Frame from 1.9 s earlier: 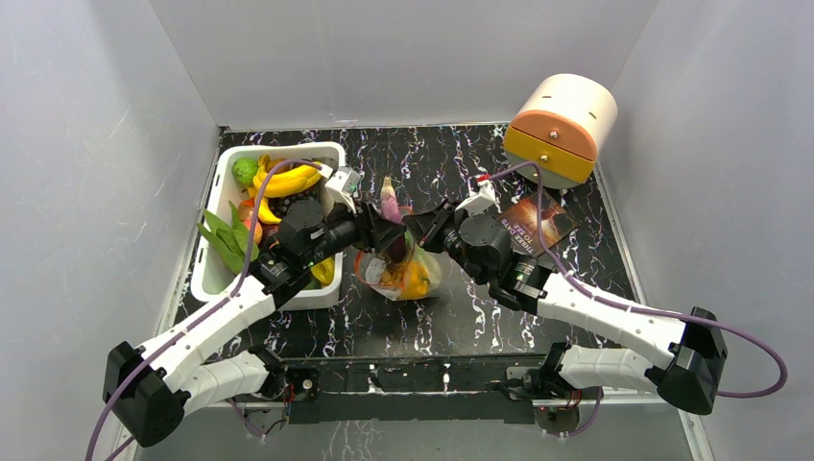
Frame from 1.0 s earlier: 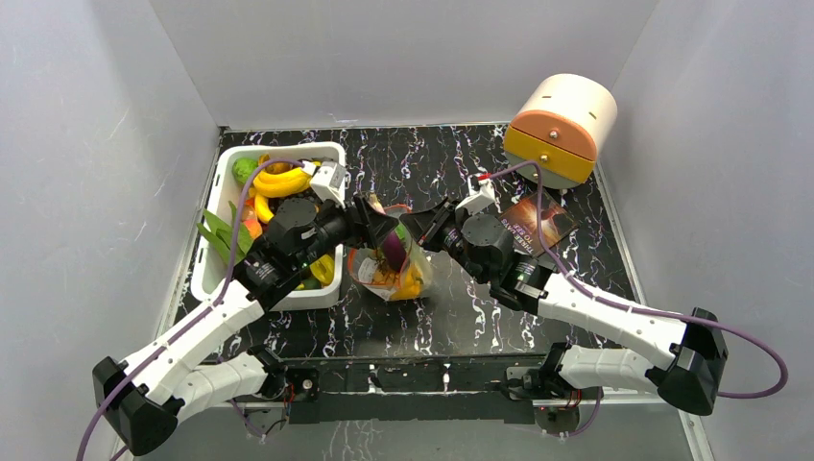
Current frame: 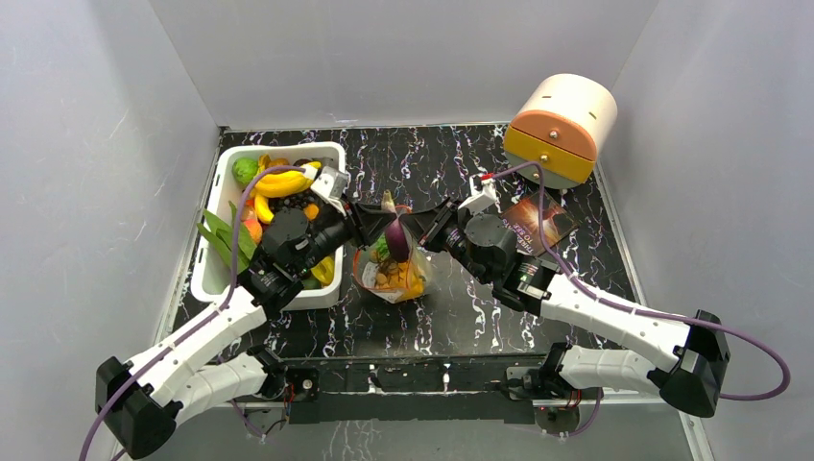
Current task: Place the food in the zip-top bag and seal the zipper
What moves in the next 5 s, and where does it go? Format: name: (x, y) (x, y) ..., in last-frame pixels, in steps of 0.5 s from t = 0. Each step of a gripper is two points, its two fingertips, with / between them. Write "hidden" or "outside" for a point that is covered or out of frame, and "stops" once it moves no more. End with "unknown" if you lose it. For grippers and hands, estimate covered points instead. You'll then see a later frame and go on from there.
clear zip-top bag with orange zipper: (393, 260) (395, 261) (398, 262) (404, 260) (409, 256) (414, 249) (414, 246) (412, 243) (421, 250) (431, 258) (429, 261)
purple eggplant: (396, 234) (395, 236) (394, 238) (408, 248) (421, 254) (424, 249) (427, 252) (431, 259) hidden hidden hidden
robot's left gripper: (391, 210)/(394, 212) (389, 229)/(392, 232) (382, 222)/(385, 223) (392, 233)/(394, 235) (403, 229)/(412, 233) (382, 218)/(402, 223) (392, 233)/(392, 233) (409, 223)/(410, 224) (412, 232)/(412, 232) (414, 235)/(414, 235) (412, 224)/(412, 224)
robot's right gripper: (402, 216)/(402, 216) (396, 221)/(396, 221) (392, 216)/(392, 216) (393, 212)/(393, 212) (401, 207)/(401, 207) (421, 200)/(421, 200) (420, 208)/(420, 208) (443, 216)/(443, 216) (445, 220)/(445, 220) (448, 226)/(448, 226) (459, 222)/(459, 222)

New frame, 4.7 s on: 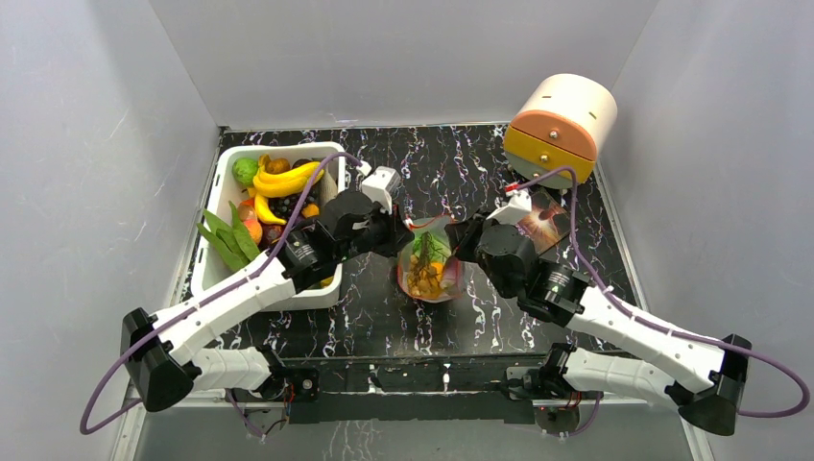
purple eggplant: hidden hidden hidden hidden (446, 269) (446, 274) (447, 279) (450, 278) (455, 278) stops
robot's left gripper: (414, 235)/(414, 235) (412, 225)/(412, 225) (409, 225)/(409, 225) (409, 224)/(409, 224) (403, 210)/(403, 210) (400, 216)/(400, 216) (389, 213)/(394, 213) (345, 210)/(377, 211) (296, 205)/(332, 201) (278, 221)/(304, 219) (279, 223)/(292, 225)
robot's right gripper: (449, 226)/(449, 226) (459, 223)/(459, 223) (456, 248)/(471, 251) (457, 258)/(457, 258) (461, 247)/(461, 247) (459, 247)/(459, 247) (456, 251)/(456, 251) (455, 239)/(455, 239) (456, 240)/(456, 240) (459, 241)/(459, 241) (451, 246)/(451, 246)

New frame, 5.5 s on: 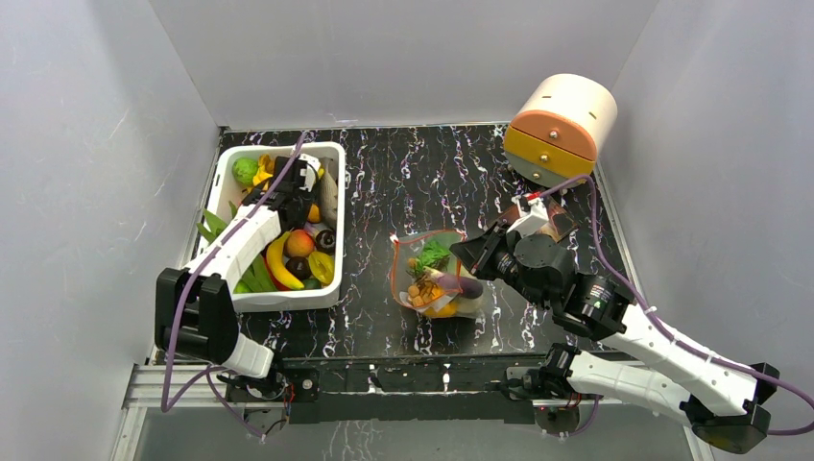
clear zip-top bag with orange zipper: (438, 274) (442, 278) (451, 279) (455, 276) (459, 276) (455, 273) (449, 270) (439, 268) (431, 265) stops
purple eggplant: (457, 284) (461, 289) (470, 288) (474, 287) (478, 287) (473, 284) (469, 281) (458, 277) (448, 275) stops
single yellow banana: (279, 262) (279, 262) (279, 262) (279, 262) (279, 262) (288, 254) (306, 236) (327, 218) (358, 223) (390, 237) (406, 237)
robot's left gripper: (277, 213)/(292, 218) (278, 220)/(292, 228) (273, 234)/(282, 240) (280, 237)/(287, 242) (283, 240)/(285, 242) (286, 222)/(288, 223) (299, 196)/(301, 197) (321, 177)/(323, 177) (377, 194)/(378, 196) (412, 208)/(414, 210) (403, 194)/(405, 196)
robot's right gripper: (453, 246)/(453, 246) (455, 251)/(455, 251) (468, 251)/(468, 251) (473, 248)/(473, 248) (475, 247)/(475, 247) (472, 245)/(472, 245) (468, 240)/(468, 240) (453, 237)/(453, 237) (440, 235)/(440, 235) (438, 230)/(438, 230) (436, 229)/(436, 229)

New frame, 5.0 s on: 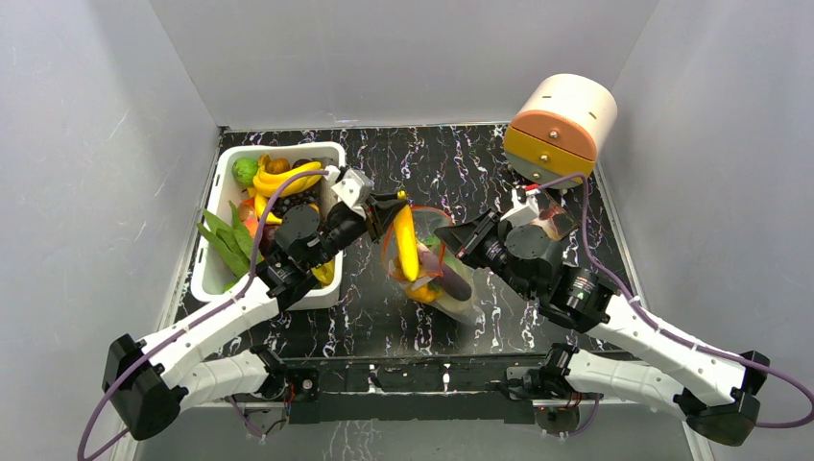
clear zip-top bag with orange zipper: (430, 264) (425, 264) (428, 265) (426, 264) (423, 265) (421, 266) (419, 267) (431, 267) (445, 270) (448, 272) (451, 273)
purple eggplant: (445, 275) (437, 276) (442, 275) (439, 272) (440, 272) (443, 273) (446, 274) (459, 273) (472, 275) stops
single yellow banana: (406, 238) (405, 225) (407, 230) (416, 250) (421, 263) (425, 271) (428, 279) (442, 277) (453, 275) stops
robot's left gripper: (404, 196)/(406, 198) (393, 181)/(396, 183) (400, 184)/(402, 186) (410, 213)/(412, 214) (414, 225)/(416, 227) (424, 237)/(426, 238) (420, 234)/(436, 243) (414, 231)/(438, 245) (367, 222)/(396, 230) (314, 211)/(342, 211) (287, 219)/(313, 213)
robot's right gripper: (437, 231)/(437, 231) (432, 230)/(432, 230) (428, 227)/(428, 227) (423, 218)/(423, 218) (417, 217)/(417, 217) (414, 224)/(414, 224) (427, 229)/(427, 229) (446, 234)/(446, 234) (456, 238)/(456, 238) (459, 238)/(459, 238) (464, 239)/(464, 239)

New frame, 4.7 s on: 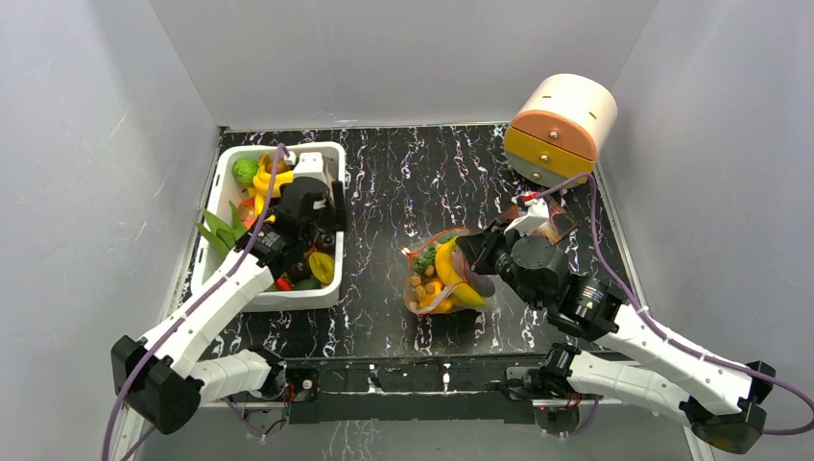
clear zip-top bag with orange zipper: (449, 273) (453, 273) (455, 274) (455, 274) (455, 274) (455, 274) (450, 273) (442, 271) (432, 268) (423, 268) (423, 268)
purple eggplant: (474, 275) (479, 276) (482, 276) (481, 275) (482, 276) (482, 276) (477, 275) (469, 275) (459, 274) (452, 269) (453, 271)
single yellow banana: (453, 275) (457, 275) (460, 275) (459, 274) (460, 275) (459, 275) (454, 275) (445, 275) (437, 274) stops
orange-red peach: hidden hidden (299, 243) (299, 243) (299, 242) (300, 233) (309, 220) (333, 216) (367, 232) (404, 259) (408, 266)
robot's left gripper: (312, 211)/(339, 210) (287, 220)/(312, 214) (285, 233)/(311, 227) (285, 244)/(311, 237) (291, 245)/(312, 240) (288, 231)/(310, 226) (295, 217)/(317, 213) (327, 214)/(343, 213) (378, 243)/(387, 248) (399, 256)/(412, 264) (391, 259)/(408, 267)
robot's right gripper: (459, 238)/(459, 238) (464, 239)/(464, 239) (465, 238)/(465, 238) (467, 238)/(467, 238) (467, 238)/(467, 238) (464, 239)/(464, 239) (457, 240)/(457, 240) (439, 234)/(439, 234) (431, 232)/(431, 232) (424, 234)/(424, 234) (411, 251)/(411, 251)

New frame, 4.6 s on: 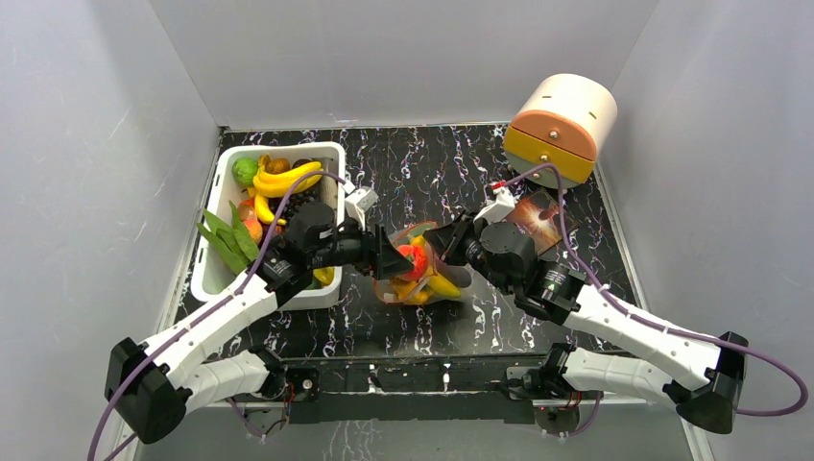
single yellow banana: (432, 274) (432, 273) (432, 272) (431, 272) (427, 267) (419, 261) (424, 259) (429, 258) stops
orange-red peach: (408, 262) (408, 266) (408, 270) (407, 273) (412, 272) (421, 267) (422, 266) (421, 265) (422, 262) (426, 257) (432, 255)
robot's left gripper: (400, 257)/(412, 265) (391, 258)/(408, 266) (379, 249)/(402, 262) (359, 246)/(383, 255) (371, 261)/(384, 265) (387, 260)/(387, 260) (407, 236)/(407, 236) (405, 225)/(405, 225) (402, 226)/(402, 226) (401, 222)/(401, 222) (395, 220)/(395, 220)
robot's right gripper: (426, 233)/(426, 233) (413, 249)/(413, 249) (423, 240)/(423, 240) (431, 238)/(431, 238) (433, 238)/(433, 238) (440, 245)/(440, 245) (449, 241)/(449, 241) (453, 249)/(453, 249) (442, 258)/(450, 256) (429, 291)/(447, 280) (446, 273)/(446, 273)

